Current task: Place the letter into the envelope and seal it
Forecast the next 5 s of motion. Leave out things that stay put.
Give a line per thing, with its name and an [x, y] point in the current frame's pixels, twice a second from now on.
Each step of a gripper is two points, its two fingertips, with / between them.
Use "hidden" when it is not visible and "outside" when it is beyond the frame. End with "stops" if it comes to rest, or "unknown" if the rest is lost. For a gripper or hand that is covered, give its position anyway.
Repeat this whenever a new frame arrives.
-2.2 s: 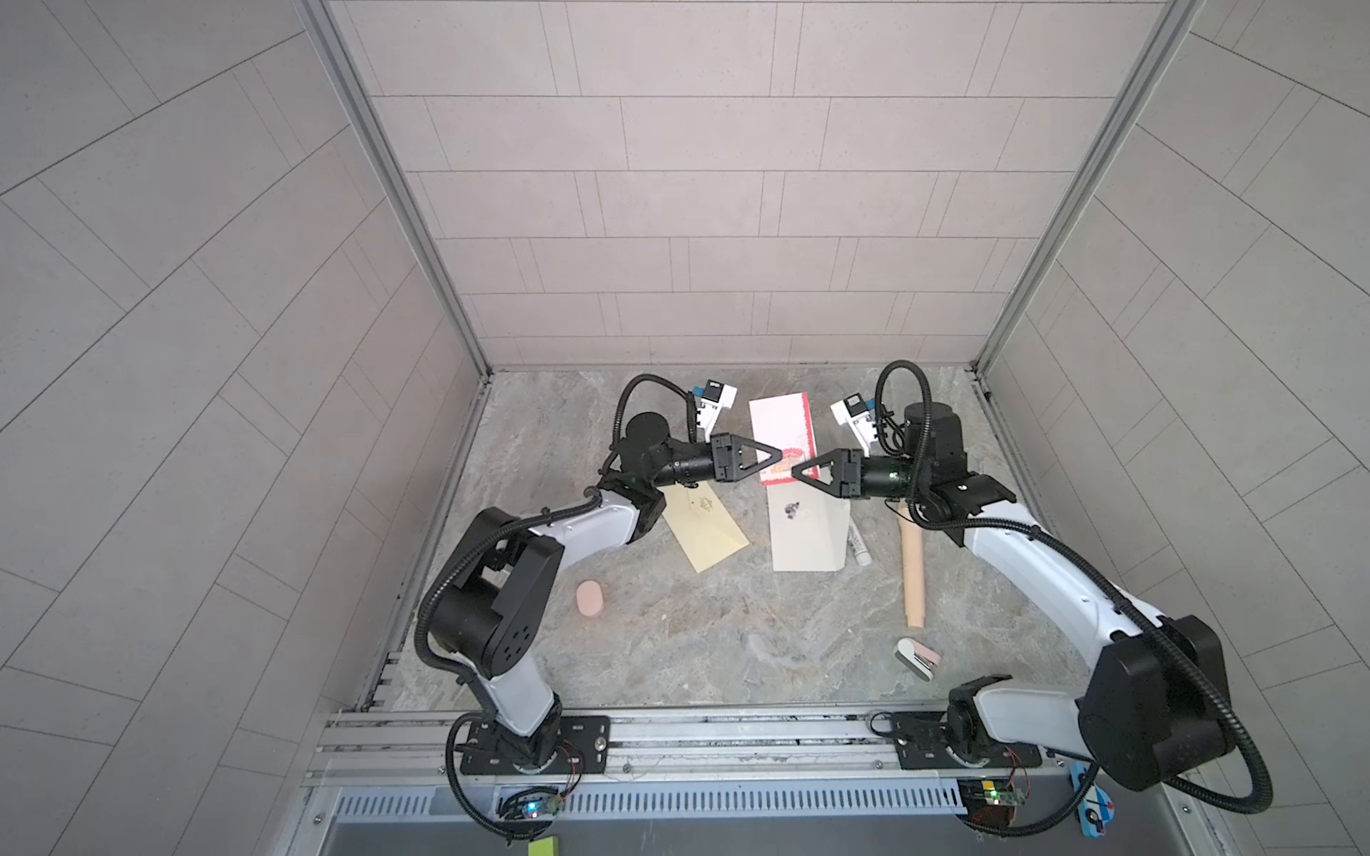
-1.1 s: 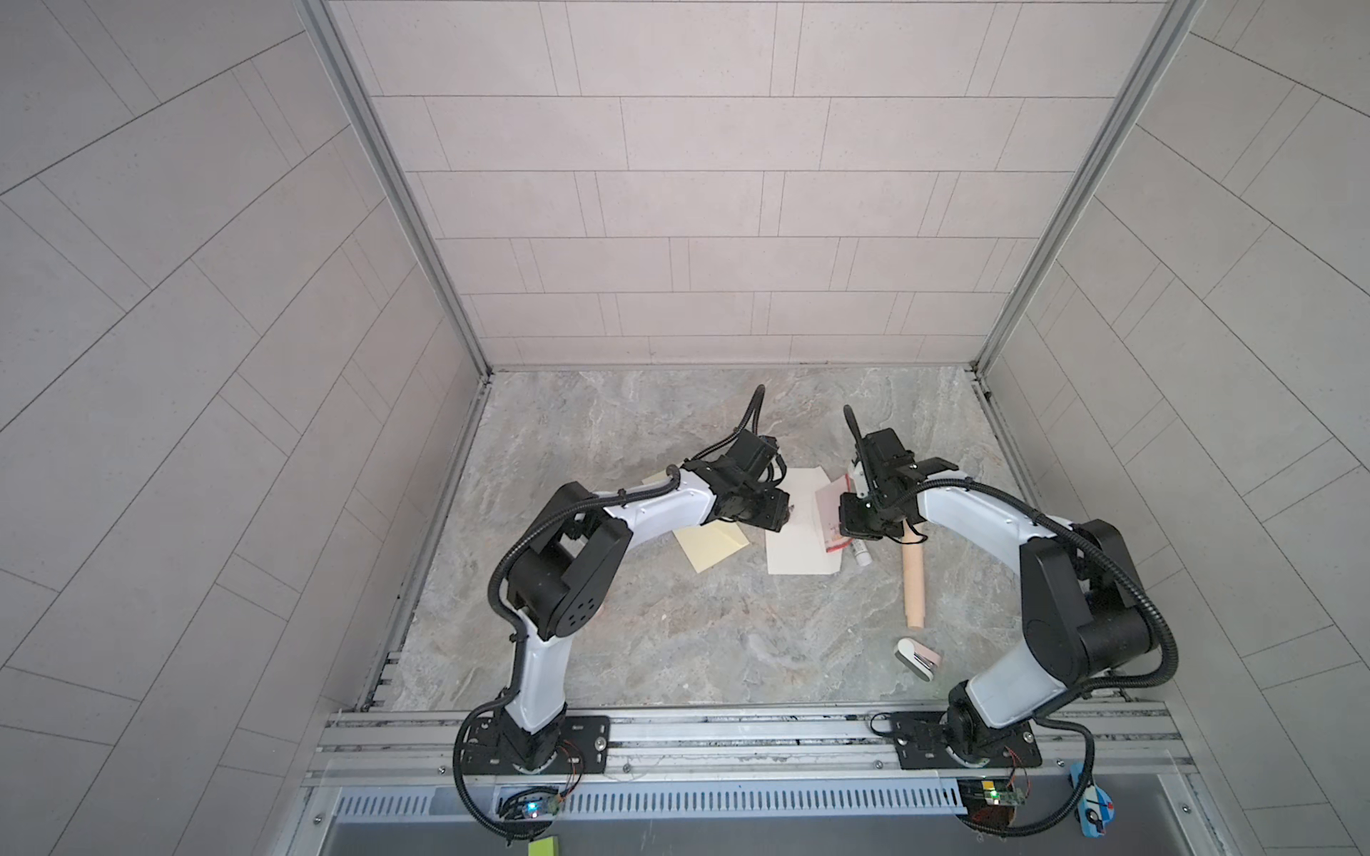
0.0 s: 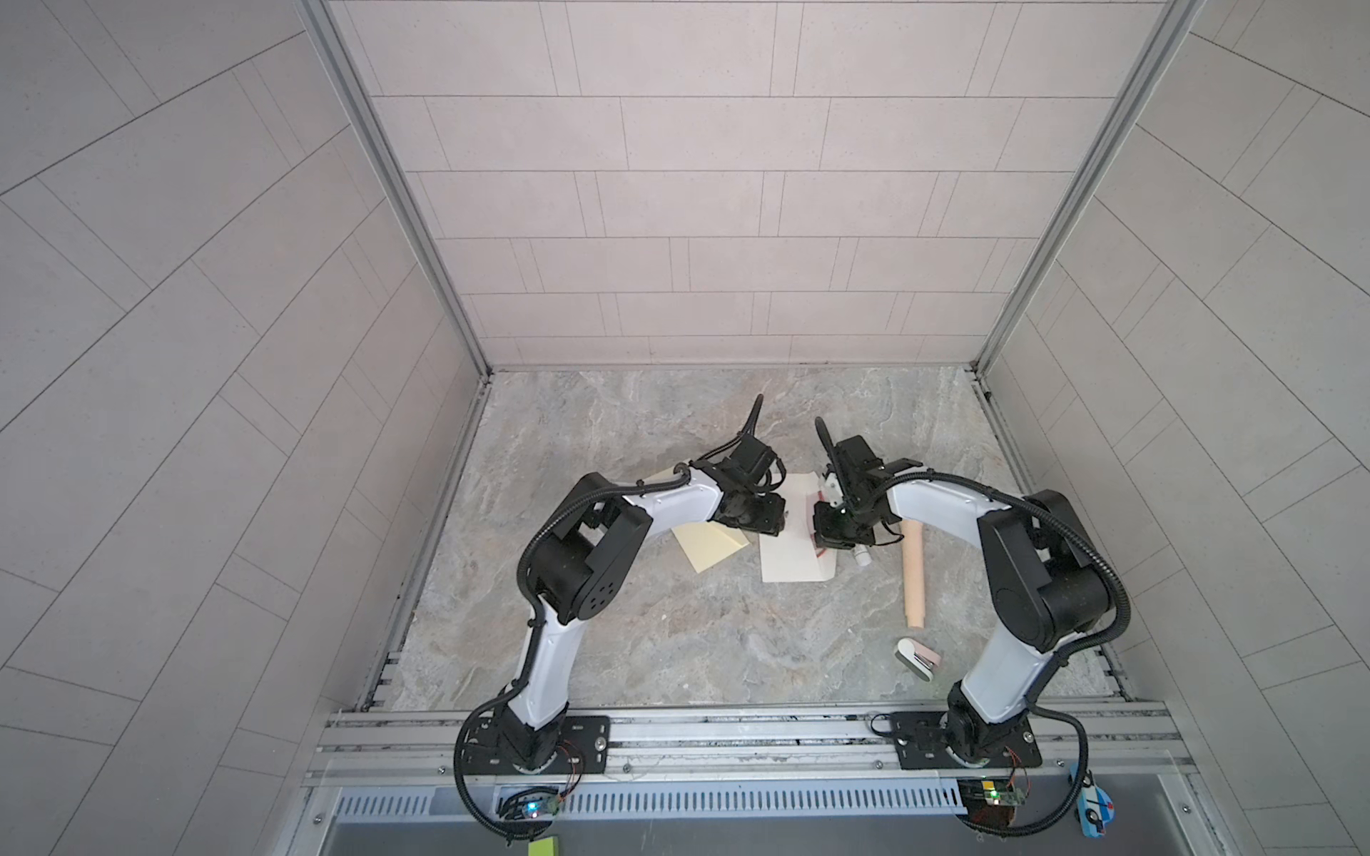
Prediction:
white glue stick: [858, 541] [861, 541] [863, 541] [863, 541] [863, 541] [859, 541] [854, 541] [853, 541] [852, 541] [855, 542] [846, 516]
left gripper: [784, 518]/[777, 533] [782, 518]/[776, 533] [780, 516]/[773, 531] [779, 514]/[770, 529] [781, 515]/[773, 530] [781, 514]/[774, 529] [781, 514]/[775, 529] [776, 510]/[768, 523] [772, 506]/[764, 520] [775, 498]/[768, 512] [800, 479]/[795, 492]
right gripper: [816, 537]/[818, 544] [803, 531]/[820, 538] [793, 529]/[821, 537] [794, 531]/[824, 538] [801, 522]/[830, 529] [797, 517]/[827, 526] [786, 520]/[816, 529] [804, 517]/[832, 526] [825, 524]/[850, 534] [843, 543]/[862, 553] [836, 526]/[842, 535]

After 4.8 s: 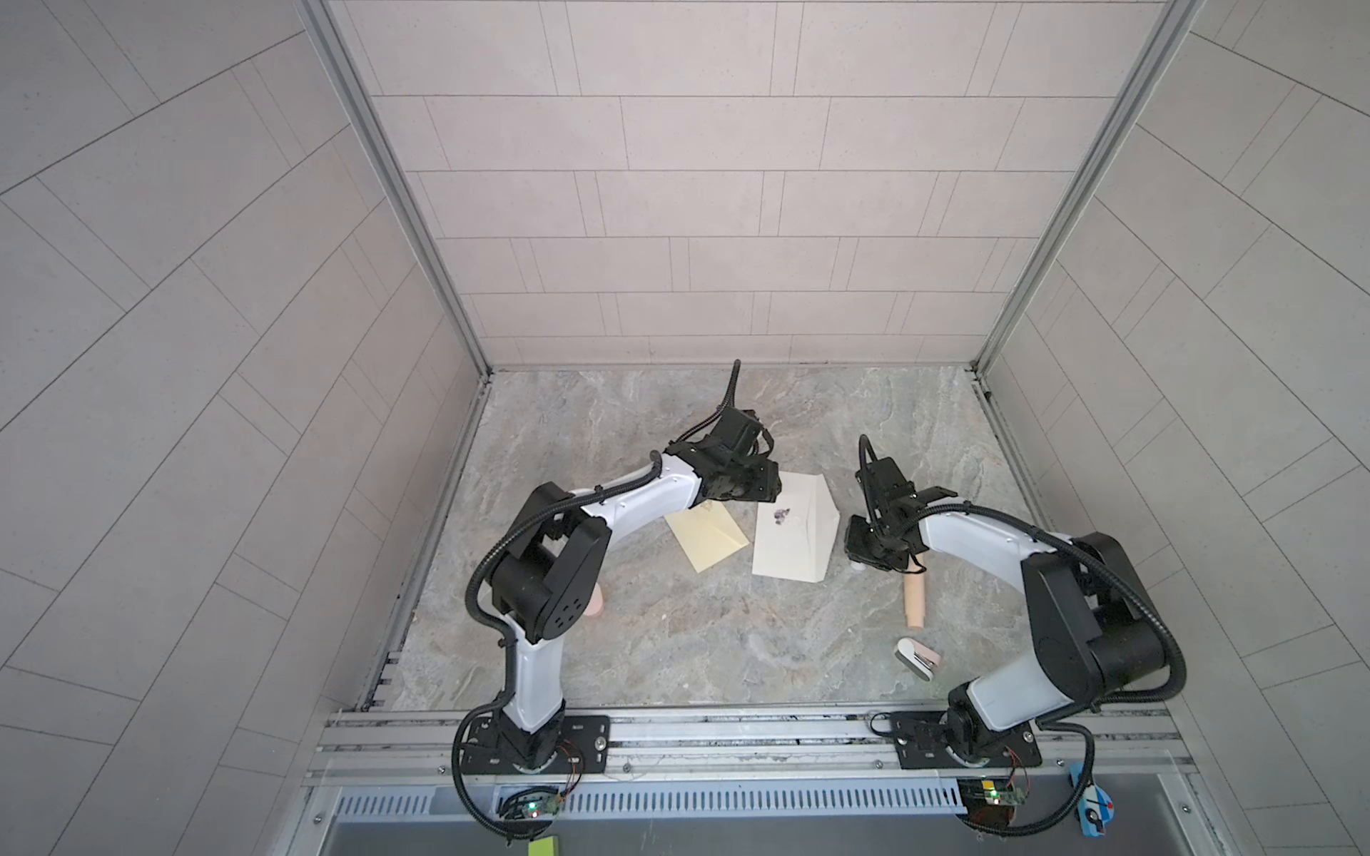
white glue stick: [858, 544] [822, 497] [783, 481] [762, 450] [765, 418] [773, 425] [795, 446] [812, 489] [800, 510] [798, 511] hidden
left gripper: [781, 488]/[775, 501] [810, 477]/[806, 487] [793, 467]/[790, 474] [766, 432]/[765, 438] [767, 405]/[769, 411] [775, 412]/[775, 419] [763, 431]/[762, 438] [745, 476]/[742, 483] [757, 507]/[753, 513] [767, 510]/[763, 517] [768, 512]/[764, 519]
right gripper: [848, 552]/[860, 561] [815, 509]/[817, 517] [788, 490]/[791, 498] [780, 457]/[783, 466] [776, 432]/[779, 438] [776, 426]/[779, 433] [791, 445]/[795, 451] [802, 488]/[810, 493] [790, 508]/[799, 512] stops

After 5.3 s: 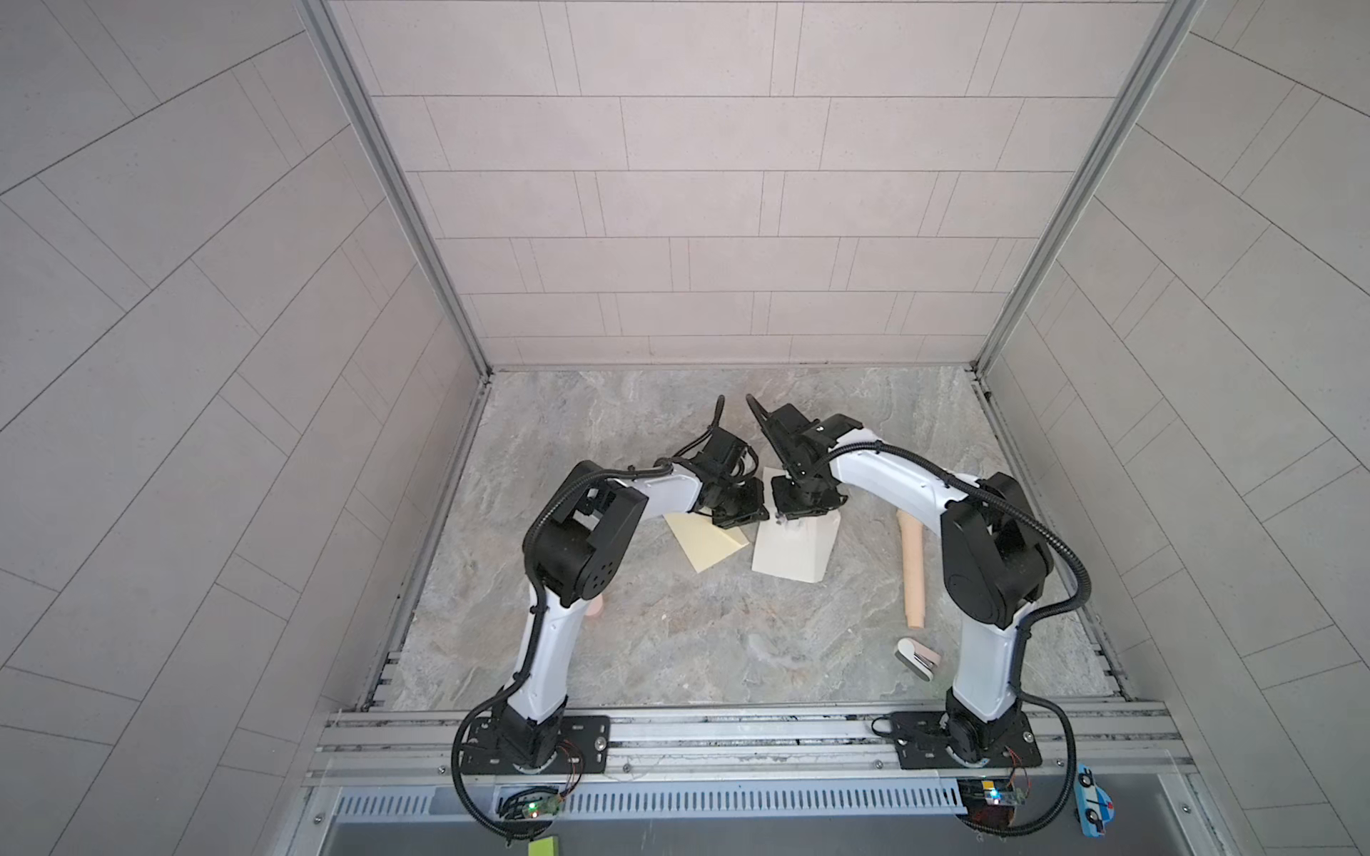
right gripper: [781, 514]/[790, 518] [781, 514]/[790, 518] [788, 511]/[796, 516] [785, 509]/[794, 513] [785, 506]/[793, 511] [788, 504]/[796, 509] [791, 503]/[800, 507] [823, 482]/[830, 488] [841, 496]/[848, 502] [842, 525]/[850, 531] [843, 534]/[857, 540]

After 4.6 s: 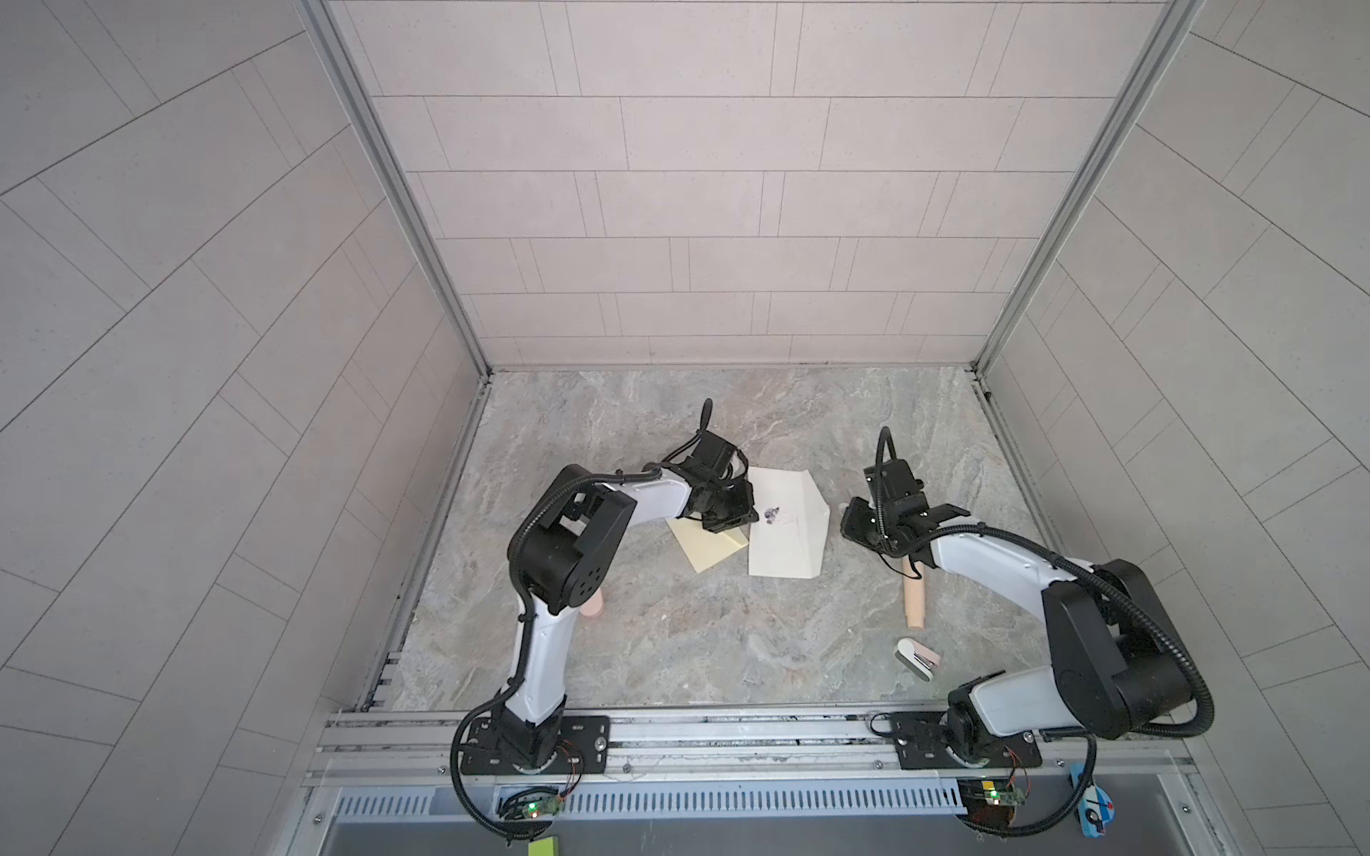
right gripper: [841, 531]/[850, 537] [843, 534]/[859, 541] [828, 520]/[836, 526] [805, 514]/[812, 520] [787, 520]/[793, 527] [778, 514]/[784, 520] [776, 509]/[782, 516] [786, 509]/[792, 516] [786, 530]/[792, 536] [780, 523]/[787, 529] [779, 515]/[786, 521]

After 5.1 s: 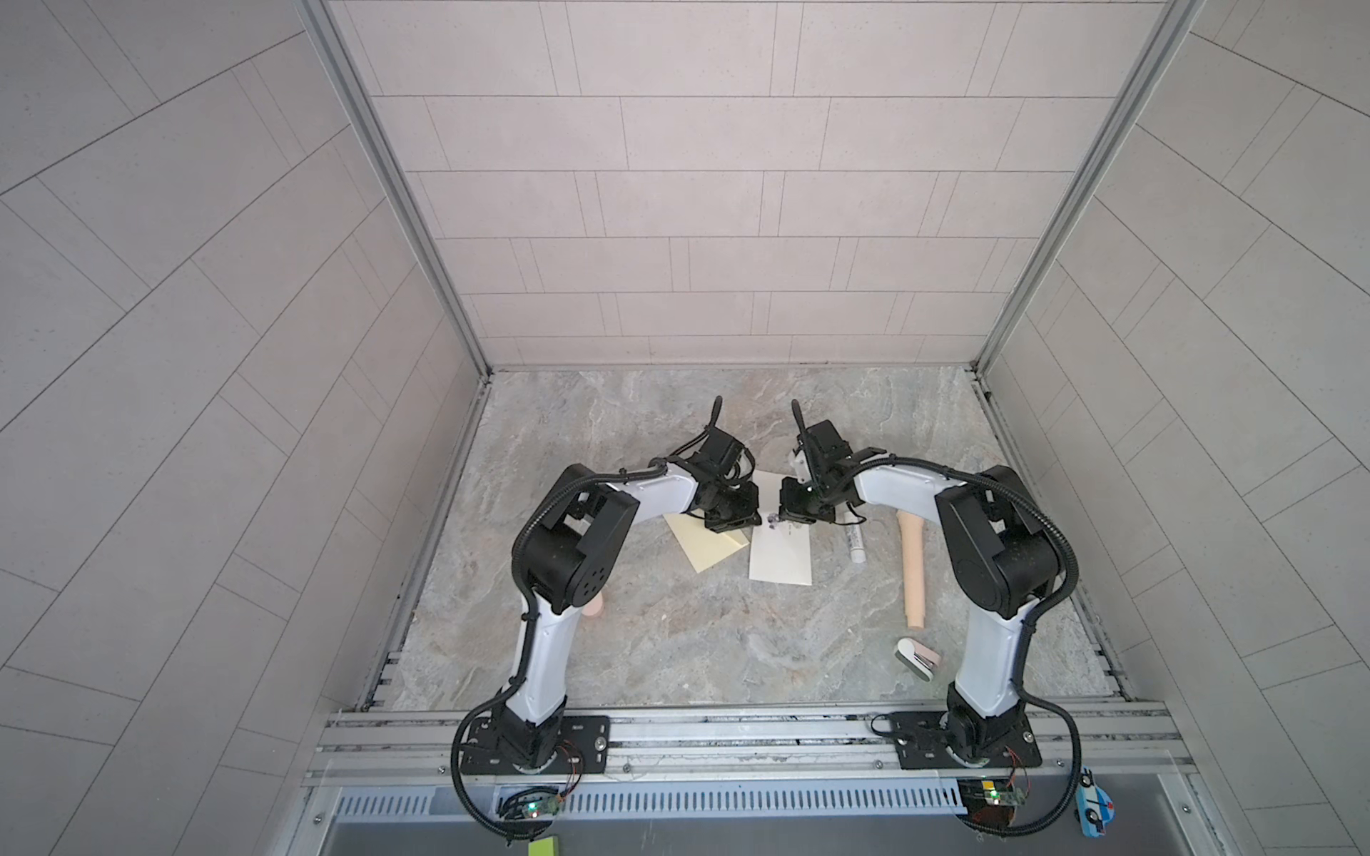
white envelope: [781, 529] [781, 531] [787, 536] [786, 535] [786, 535] [788, 529] [765, 517] [716, 505] stops
white glue stick: [854, 537] [854, 537] [854, 537] [854, 537] [854, 537] [854, 537] [854, 537] [854, 537] [854, 537] [846, 534] [809, 517]
left gripper: [762, 518]/[758, 524] [762, 518]/[758, 524] [767, 523]/[763, 530] [767, 523]/[763, 529] [766, 522]/[762, 529] [770, 517]/[765, 523] [751, 502]/[746, 509] [716, 484]/[711, 493] [759, 485]/[751, 500] [781, 490]/[779, 503] [789, 480]/[796, 494]
right gripper: [779, 514]/[786, 520] [773, 522]/[779, 529] [782, 531]/[788, 537] [792, 524]/[797, 531] [794, 540]/[800, 547] [793, 526]/[798, 532] [809, 511]/[815, 519] [841, 516]/[851, 524] [847, 536]/[862, 543] [838, 547]/[849, 553] [803, 530]/[807, 537]

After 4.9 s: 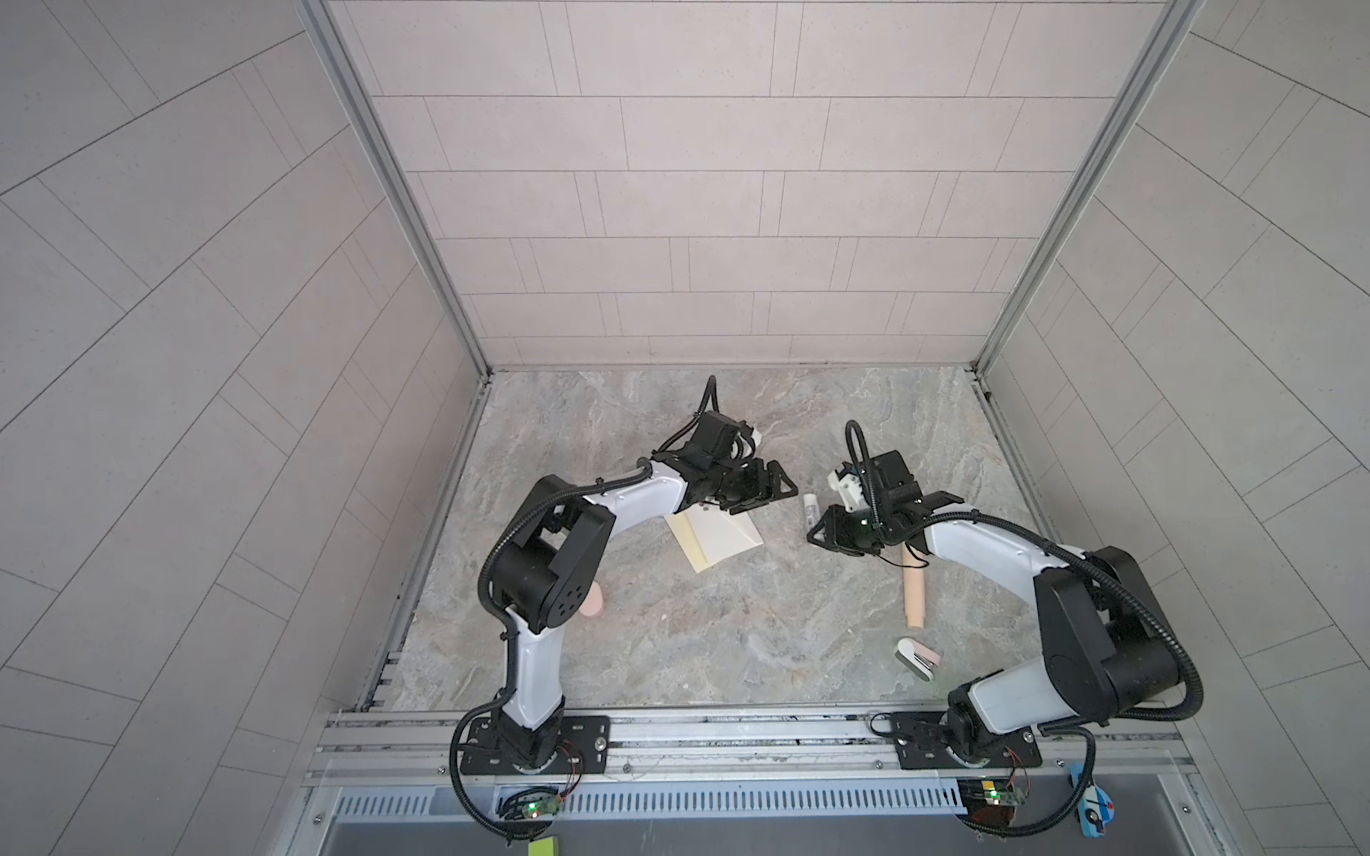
white glue stick: [814, 522] [789, 498] [782, 492] [778, 488] [778, 485] [786, 477] [786, 484] [781, 479] [786, 472] [789, 465] hidden
left gripper: [788, 479]/[796, 494] [792, 481]/[796, 492] [788, 485]/[787, 494] [788, 484]/[784, 491] [794, 478]/[791, 484] [801, 469]/[798, 475] [803, 477]/[798, 484] [790, 475]/[786, 484] [802, 464]/[798, 471] [806, 458]/[803, 464] [793, 463]/[789, 471]
right gripper: [807, 535]/[811, 541] [784, 510]/[789, 517] [776, 509]/[780, 515] [777, 502]/[783, 508] [790, 487]/[795, 494] [786, 496]/[790, 503] [784, 492]/[788, 499] stops

